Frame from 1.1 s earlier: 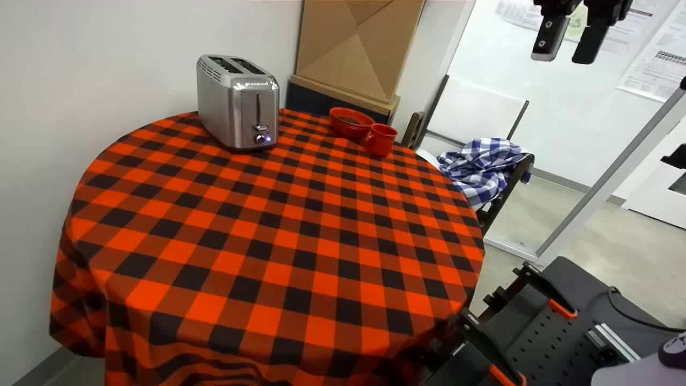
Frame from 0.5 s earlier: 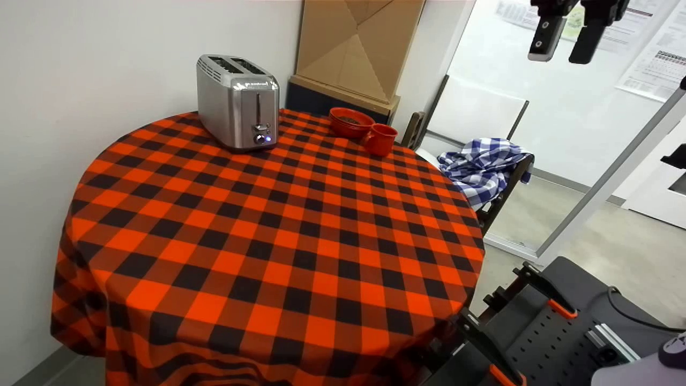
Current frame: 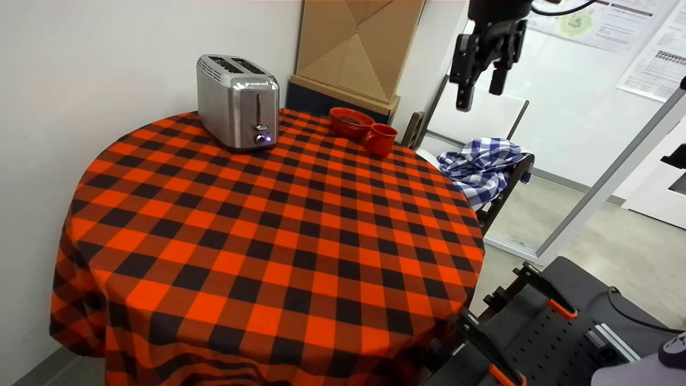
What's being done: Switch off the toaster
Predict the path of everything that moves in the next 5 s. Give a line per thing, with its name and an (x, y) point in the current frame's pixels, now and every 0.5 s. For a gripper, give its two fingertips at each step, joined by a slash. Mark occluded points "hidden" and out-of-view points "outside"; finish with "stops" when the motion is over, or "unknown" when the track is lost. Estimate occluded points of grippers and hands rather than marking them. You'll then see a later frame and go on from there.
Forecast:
gripper: (494, 92)/(463, 108) (411, 102)/(387, 115) (357, 108)/(333, 121) (336, 114)/(311, 129) (326, 123)/(301, 138) (321, 134)/(296, 149) (320, 134)/(296, 149) (317, 121)/(295, 139) (315, 116)/(295, 136) (308, 121)/(289, 141) (301, 123)/(281, 143)

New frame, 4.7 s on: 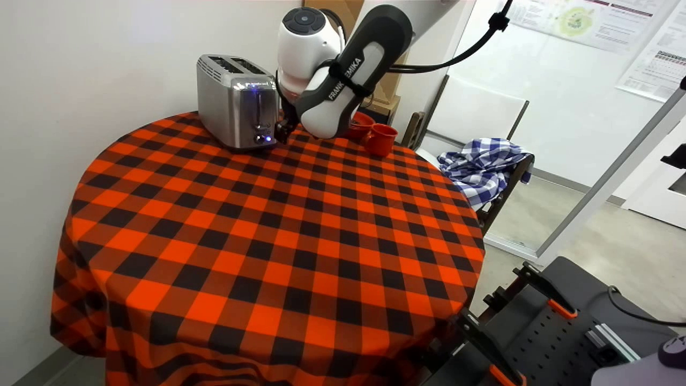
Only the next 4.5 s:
toaster lever: (262, 129) (262, 129) (262, 129) (261, 128) (260, 128) (260, 118) (260, 107) (260, 101) (260, 101) hidden
gripper: (304, 122)/(285, 142) (300, 124)/(279, 143) (298, 124)/(275, 140) (296, 124)/(273, 140) (294, 126)/(272, 141) (294, 127)/(271, 142) (293, 123)/(270, 136) (292, 129)/(271, 144) (308, 119)/(288, 134) (303, 114)/(275, 128)

